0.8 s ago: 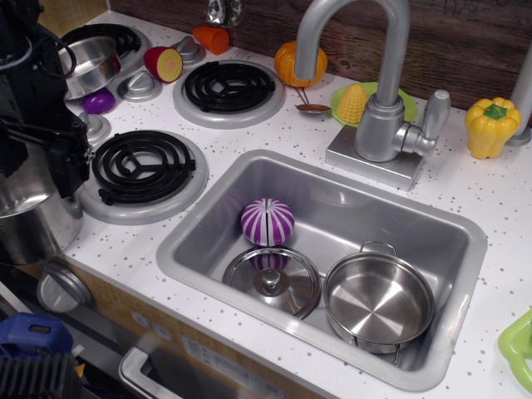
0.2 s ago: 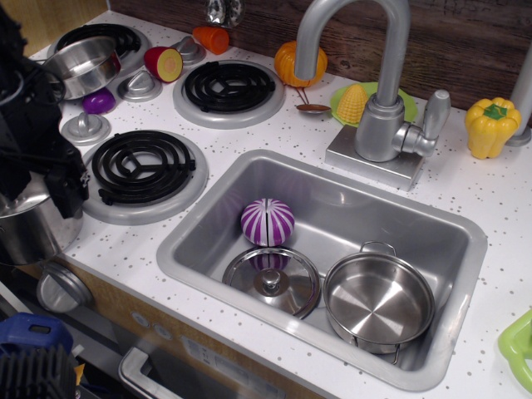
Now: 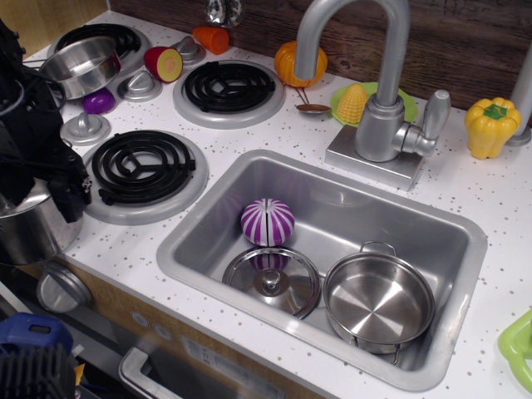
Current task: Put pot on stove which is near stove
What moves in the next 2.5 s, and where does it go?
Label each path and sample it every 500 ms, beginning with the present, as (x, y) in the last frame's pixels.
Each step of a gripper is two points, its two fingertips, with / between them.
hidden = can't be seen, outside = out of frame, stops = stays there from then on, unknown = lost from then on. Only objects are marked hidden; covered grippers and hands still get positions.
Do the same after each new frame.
tall steel pot: (21, 204) (20, 205) (18, 193) (21, 157) (63, 121) (102, 134)
black robot gripper: (16, 204)/(73, 221) (38, 220)/(67, 231) (49, 216)/(61, 224) (52, 177)/(62, 186) (93, 140)/(104, 148) (132, 150)/(143, 159)

